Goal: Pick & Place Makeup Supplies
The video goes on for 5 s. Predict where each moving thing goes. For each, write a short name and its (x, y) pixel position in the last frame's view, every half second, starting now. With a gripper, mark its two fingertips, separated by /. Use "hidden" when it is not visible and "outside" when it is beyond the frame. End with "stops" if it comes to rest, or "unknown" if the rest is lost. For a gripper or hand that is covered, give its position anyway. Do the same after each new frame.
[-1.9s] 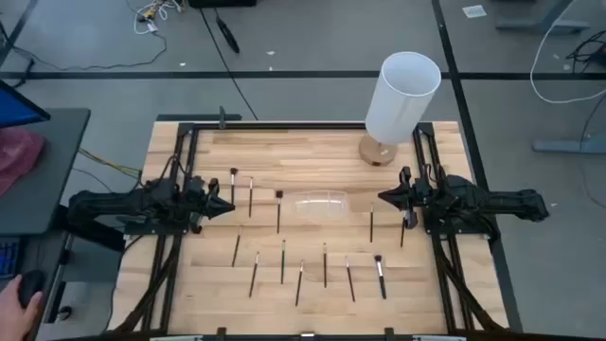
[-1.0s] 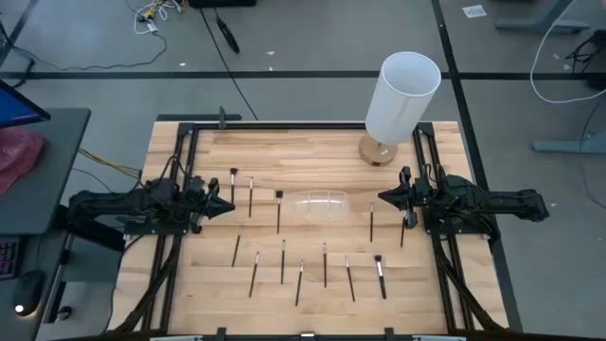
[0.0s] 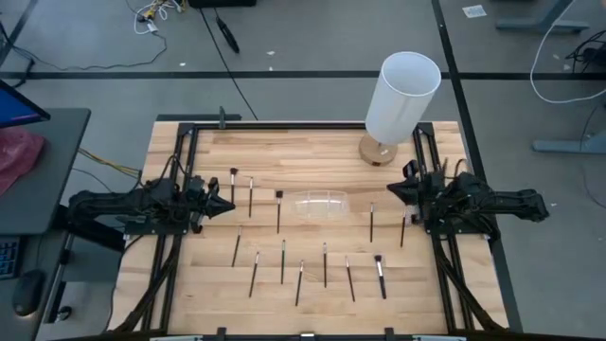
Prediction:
thin makeup brush: (349, 279) (351, 279) (355, 279) (360, 278) (365, 278) hidden hidden hidden hidden hidden hidden
robot's right gripper: (389, 185)/(389, 184) (380, 187)/(380, 186) (360, 211)/(360, 211) (382, 242)/(383, 242) (360, 277)/(370, 271) (361, 280)/(367, 275) (361, 277)/(371, 272) (361, 273)/(372, 268) (364, 270)/(373, 265) (367, 269)/(378, 264) (362, 268)/(370, 263)

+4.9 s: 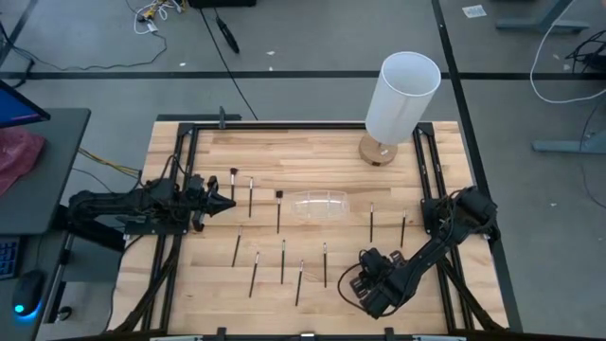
thin makeup brush: hidden (367, 278) (366, 278) (367, 278) (368, 278) (368, 278) (369, 277) (370, 276) (366, 273) (359, 268) (344, 265)
robot's right gripper: (363, 269)/(371, 263) (360, 265)/(366, 260) (355, 262)/(361, 256) (356, 264)/(361, 258) (358, 267)/(362, 263) (361, 272)/(366, 265) (364, 269)/(366, 266) (362, 265)/(362, 265) (356, 261)/(356, 261) (350, 259)/(350, 259) (337, 252)/(337, 252)

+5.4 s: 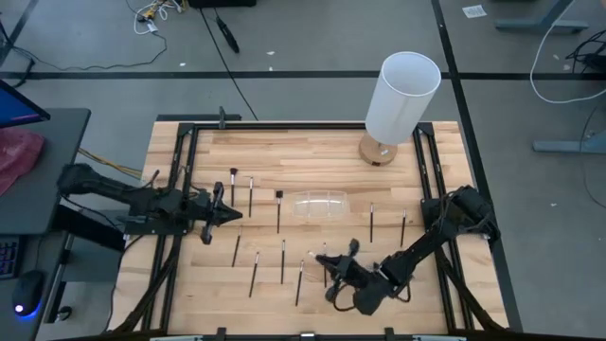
thin makeup brush: (329, 262) (311, 268) (317, 264) (319, 262) (320, 261) (316, 257) (306, 247) (295, 238) (287, 195) (290, 189) (296, 192)
robot's left gripper: (244, 216)/(244, 216) (261, 224)/(261, 224) (287, 251)/(284, 257) (299, 249)/(291, 266) (311, 255)/(305, 268) (310, 258)/(307, 265) (308, 260)/(308, 261) (294, 235)/(294, 236) (291, 192)/(291, 193) (293, 190)/(293, 191) (299, 191)/(299, 192)
robot's right gripper: (314, 258)/(314, 257) (296, 268)/(297, 268) (305, 264)/(305, 264) (309, 260)/(309, 260) (309, 260)/(309, 260) (309, 260)/(309, 260) (309, 261)/(309, 260) (335, 252)/(336, 250) (337, 246)/(337, 245) (333, 251)/(333, 250) (333, 251)/(333, 250)

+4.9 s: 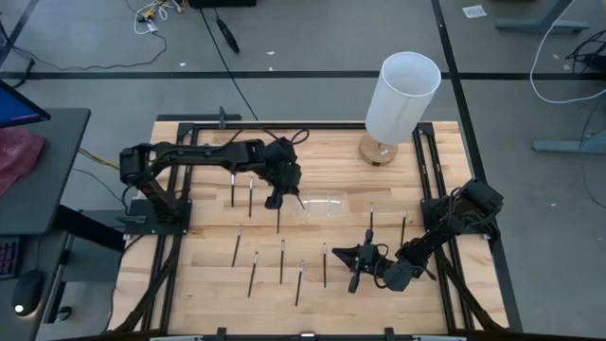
robot's left gripper: (298, 192)/(298, 193) (299, 190)/(298, 192) (298, 179)/(296, 186) (279, 184)/(278, 190) (264, 217)/(263, 223) stops
robot's right gripper: (333, 251)/(333, 250) (333, 251)/(333, 250) (333, 251)/(333, 250) (331, 249)/(331, 248) (350, 258)/(351, 251) (379, 268)/(382, 260) (385, 281)/(388, 268) (381, 273)/(383, 266) (381, 276)/(383, 265) (381, 269)/(383, 259) (383, 266)/(384, 262)

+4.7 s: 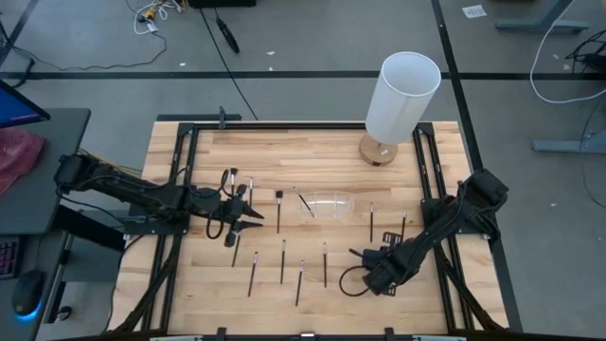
thick powder brush: (370, 260) (369, 262) (361, 251) (335, 225) (342, 199) (346, 195) (345, 196) (345, 197) (340, 198) stops
robot's right gripper: (382, 268)/(384, 260) (383, 265)/(383, 263) (362, 254)/(362, 252) (326, 225)/(327, 223) (345, 193)/(347, 192) (345, 191)/(346, 190) (345, 192)/(346, 191) (343, 195)/(347, 192) (342, 194)/(348, 189) (343, 209)/(347, 201) (344, 251)/(347, 243)

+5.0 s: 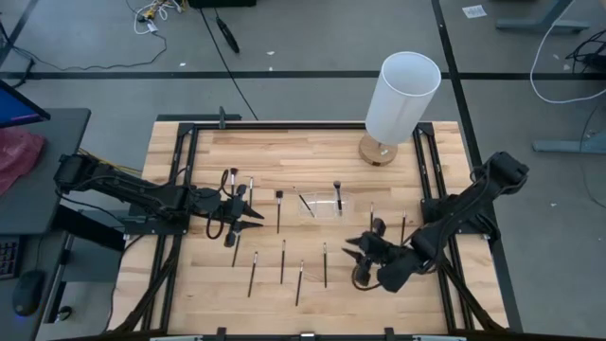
thin makeup brush: (371, 223) (371, 223) (371, 223) (374, 223) (376, 223) (379, 223) (375, 226) (363, 233) (350, 240) (337, 243) (326, 251)
robot's left gripper: (265, 218)/(263, 225) (265, 218)/(263, 225) (265, 218)/(263, 224) (265, 218)/(263, 224) (265, 218)/(263, 224) (265, 218)/(263, 224) (264, 218)/(263, 225) (265, 223)/(263, 229) (277, 239)/(275, 246) (308, 229)/(302, 246) (316, 240)/(311, 253)
robot's right gripper: (344, 251)/(347, 243) (373, 237)/(381, 231) (364, 212)/(376, 206) (368, 211)/(377, 207) (370, 217)/(376, 213) (375, 216)/(376, 216) (373, 221)/(373, 221) (361, 232)/(361, 232) (340, 235)/(340, 235) (325, 240)/(325, 240) (313, 249)/(313, 249)

